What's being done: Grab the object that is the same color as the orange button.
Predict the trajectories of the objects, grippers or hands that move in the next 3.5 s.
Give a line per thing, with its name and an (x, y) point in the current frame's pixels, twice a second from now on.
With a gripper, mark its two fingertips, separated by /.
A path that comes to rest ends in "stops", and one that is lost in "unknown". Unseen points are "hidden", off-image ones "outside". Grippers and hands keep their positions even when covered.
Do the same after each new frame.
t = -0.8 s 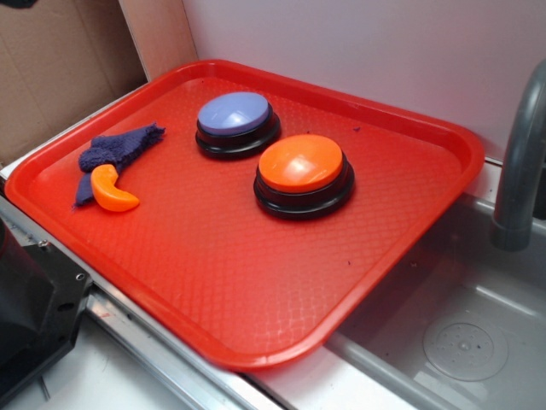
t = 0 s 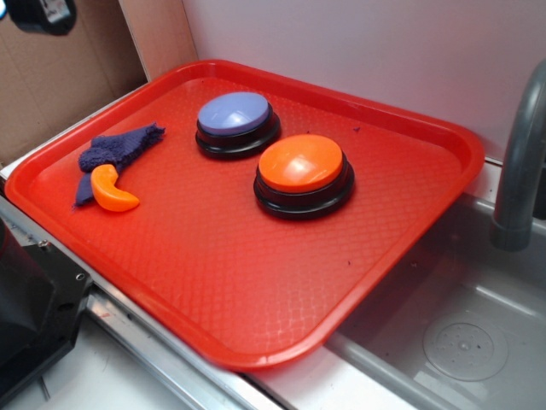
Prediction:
orange toy fruit slice: (111, 191) (111, 191) (111, 191) (111, 191) (111, 191) (116, 191) (112, 187) (103, 157)
robot's right gripper: outside/(50, 31) (24, 76)/(92, 79) (47, 125)/(115, 123) (60, 166)/(125, 160) (70, 185)/(132, 178) (86, 190)/(134, 182) (93, 190)/(127, 184) (89, 160)/(125, 155)

